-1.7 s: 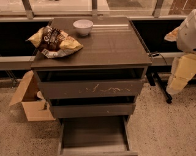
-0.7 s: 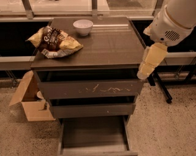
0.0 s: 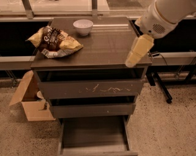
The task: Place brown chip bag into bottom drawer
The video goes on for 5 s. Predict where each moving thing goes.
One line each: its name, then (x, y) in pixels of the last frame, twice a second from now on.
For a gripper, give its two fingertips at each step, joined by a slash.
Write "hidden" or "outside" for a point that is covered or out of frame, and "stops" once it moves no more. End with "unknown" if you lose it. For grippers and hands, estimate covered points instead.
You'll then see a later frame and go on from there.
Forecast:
robot gripper: (129, 65)/(135, 23) (110, 50)/(120, 10) (99, 42)/(110, 5) (92, 39)/(102, 4) (84, 36)/(94, 3) (72, 35)/(83, 6) (60, 35)/(72, 9) (52, 36)/(64, 12) (47, 38)/(58, 16) (44, 41)/(54, 20) (40, 44)/(50, 24)

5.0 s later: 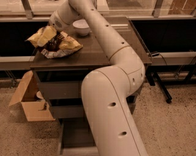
brown chip bag: (55, 42) (55, 43) (54, 44) (53, 40) (51, 39) (48, 38) (47, 45) (47, 49) (44, 61) (44, 76) (47, 84)
robot gripper: (40, 44)/(50, 24) (40, 45)/(46, 32) (39, 45)/(42, 39) (40, 39)/(41, 36) (39, 35)/(40, 33) (35, 34)/(36, 32) (32, 41)/(34, 38) (32, 46)/(33, 43) (29, 60)/(30, 56) (29, 75)/(30, 72) (32, 83)/(33, 80)

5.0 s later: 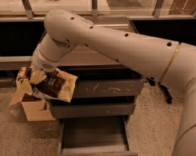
brown chip bag: (47, 84) (51, 93) (56, 100) (60, 106) (64, 112) (69, 118) (74, 123) (79, 128) (85, 131) (91, 134) (95, 136)
robot gripper: (32, 83)/(33, 80) (37, 93)/(38, 90) (42, 101)/(43, 98) (47, 109)/(48, 106) (53, 116)/(53, 113) (59, 121)/(59, 118) (65, 126)/(65, 123) (71, 131)/(71, 128) (78, 133)/(78, 131) (85, 136)/(84, 133) (89, 137)/(89, 134)

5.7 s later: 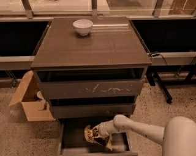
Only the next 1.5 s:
brown chip bag: (99, 137) (101, 137) (104, 137) (106, 136)
robot gripper: (93, 136)/(93, 134) (96, 136)/(96, 133) (98, 135)/(98, 132) (100, 135)/(100, 132)

